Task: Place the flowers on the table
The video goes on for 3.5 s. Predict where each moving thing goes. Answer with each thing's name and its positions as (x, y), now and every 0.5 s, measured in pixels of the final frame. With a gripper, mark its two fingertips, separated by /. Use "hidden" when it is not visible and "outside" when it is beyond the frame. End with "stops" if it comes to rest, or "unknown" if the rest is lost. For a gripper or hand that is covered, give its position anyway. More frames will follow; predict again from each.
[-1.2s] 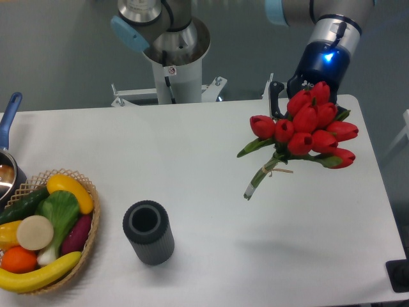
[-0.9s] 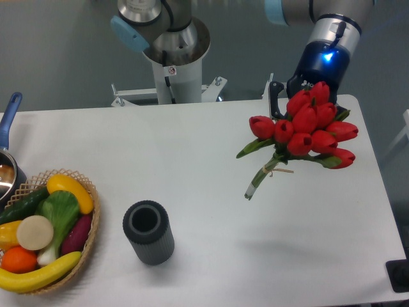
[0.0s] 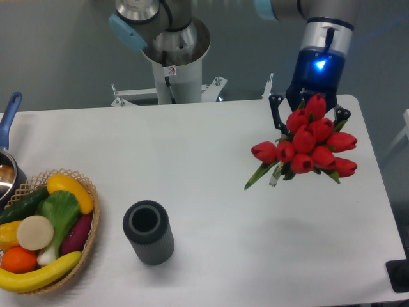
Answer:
red tulip bouquet: (305, 145) (279, 179) (251, 208) (244, 217) (241, 224) (241, 228) (244, 231) (246, 233)
gripper: (304, 161)/(285, 156) (291, 178)/(273, 175) (269, 200)/(254, 196) (255, 212)/(242, 206) (252, 218)/(239, 211) (260, 223)/(231, 206) (269, 208)/(235, 196) (298, 167)/(258, 157)

